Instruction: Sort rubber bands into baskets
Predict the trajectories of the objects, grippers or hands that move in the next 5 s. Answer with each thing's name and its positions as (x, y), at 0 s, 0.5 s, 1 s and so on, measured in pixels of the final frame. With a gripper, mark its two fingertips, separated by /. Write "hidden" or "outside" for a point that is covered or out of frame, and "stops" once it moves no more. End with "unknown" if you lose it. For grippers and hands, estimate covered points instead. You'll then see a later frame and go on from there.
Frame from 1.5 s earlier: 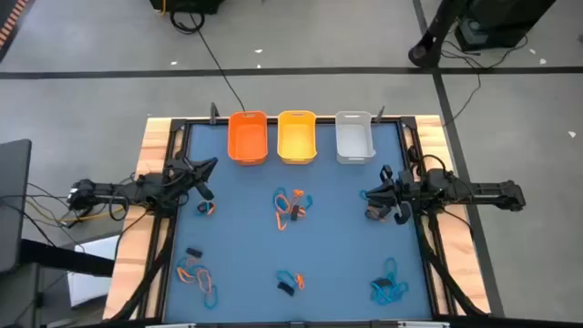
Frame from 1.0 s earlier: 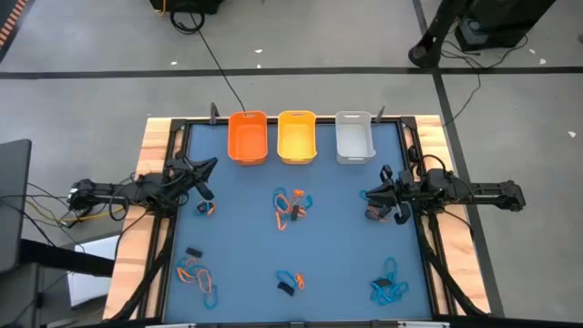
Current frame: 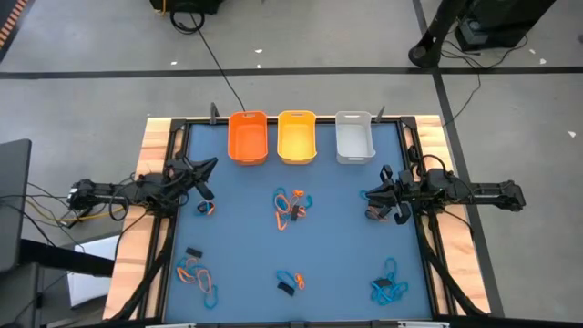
black rubber band: (375, 203) (375, 203) (375, 203) (375, 203) hidden hidden hidden hidden hidden (318, 150) (319, 138)
robot's right gripper: (366, 195)/(365, 194) (366, 195)/(365, 194) (366, 194)/(365, 192) (366, 172)/(366, 171) (359, 181)/(360, 178) (369, 195)/(372, 191) (373, 206)/(376, 200) (374, 207)/(379, 199) (371, 201)/(371, 200) (329, 167)/(329, 167) (323, 136)/(323, 136)

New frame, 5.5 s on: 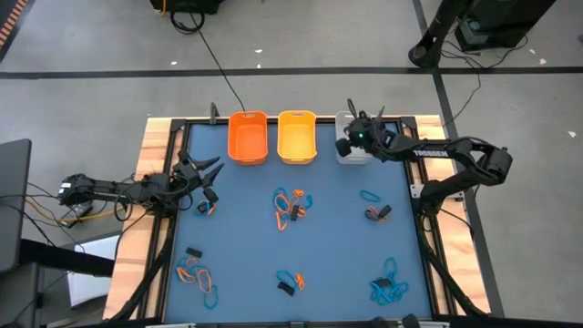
robot's right gripper: (350, 131)/(350, 131) (346, 133)/(352, 130) (336, 148)/(341, 142) (351, 183)/(355, 178) (379, 207)/(385, 203) (382, 210)/(389, 205) (384, 214)/(388, 206) (389, 215)/(391, 206) (385, 208)/(386, 204) (372, 206)/(372, 205) (342, 175)/(342, 174)

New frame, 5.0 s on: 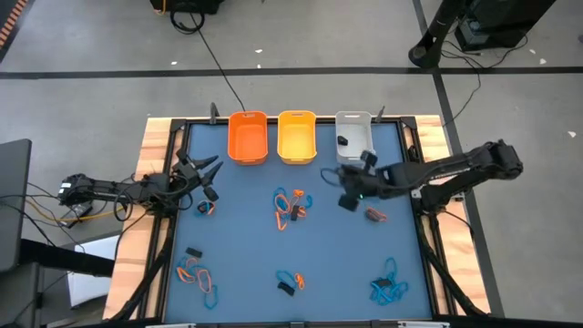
robot's right gripper: (342, 175)/(342, 174) (349, 144)/(349, 144) (346, 148)/(350, 145) (348, 156)/(355, 149) (362, 193)/(368, 187) (370, 214)/(375, 207) (369, 216)/(372, 213) (360, 207)/(361, 207) (348, 171)/(349, 170) (352, 140)/(353, 140) (346, 141)/(348, 140)

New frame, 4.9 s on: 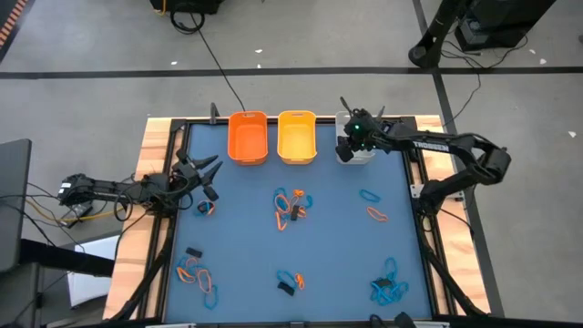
robot's left gripper: (219, 157)/(223, 163) (222, 160)/(225, 166) (227, 163)/(230, 169) (241, 170)/(243, 176) (259, 178)/(261, 184) (267, 188)/(268, 193) (283, 209)/(285, 215) (292, 211)/(297, 220) (292, 211)/(298, 220) (299, 217)/(300, 218) (295, 226)/(295, 227)
robot's right gripper: (347, 141)/(347, 140) (346, 142)/(351, 137) (350, 138)/(356, 133) (342, 152)/(347, 147) (334, 189)/(337, 181) (360, 216)/(363, 209) (364, 222)/(365, 214) (365, 216)/(367, 208) (369, 221)/(370, 212) (376, 217)/(377, 209) (360, 231)/(360, 223)

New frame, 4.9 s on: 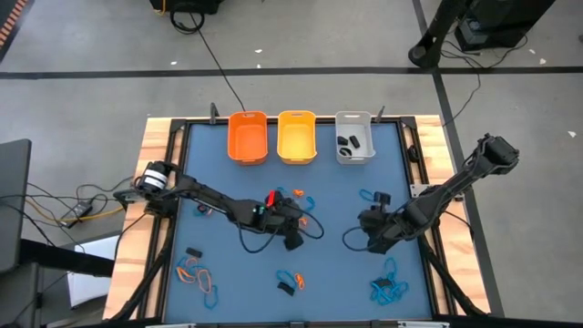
robot's left gripper: (296, 218)/(297, 219) (296, 232)/(297, 238) (291, 232)/(293, 240) (293, 233)/(294, 239) (291, 236)/(292, 240) (294, 236)/(294, 237) (312, 229)/(312, 230) (322, 222)/(322, 223) (323, 222)/(323, 222) (322, 217)/(322, 219) (306, 207)/(308, 215)
robot's right gripper: (362, 228)/(363, 219) (359, 233)/(360, 225) (360, 233)/(360, 225) (360, 233)/(360, 225) (360, 233)/(360, 225) (359, 233)/(359, 224) (337, 236)/(337, 227) (330, 234)/(328, 224) (328, 224)/(327, 215) (328, 220)/(328, 219) (336, 170)/(336, 170)

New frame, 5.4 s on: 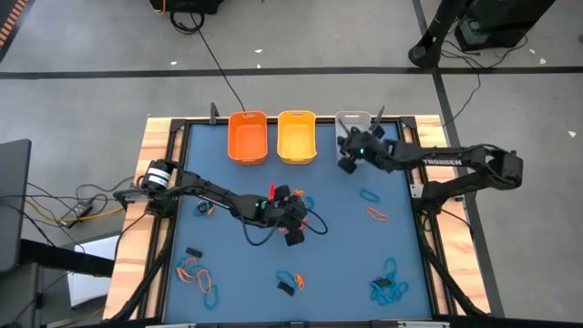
black rubber band: (383, 282) (383, 282) (383, 282) (383, 282) (383, 282) (383, 282) (383, 283) (384, 284) (366, 270) (361, 261) (360, 253)
blue rubber band: (381, 291) (381, 291) (381, 291) (381, 291) (381, 291) (381, 291) (381, 291) (381, 291) (366, 280) (361, 277) (358, 277)
robot's right gripper: (349, 142)/(349, 141) (352, 142)/(357, 137) (350, 154)/(360, 144) (355, 172)/(362, 162) (367, 222)/(369, 211) (375, 265)/(373, 255) (382, 285)/(379, 277) (383, 289)/(381, 285) (366, 273)/(365, 273) (363, 261)/(363, 260) (363, 255)/(362, 249)

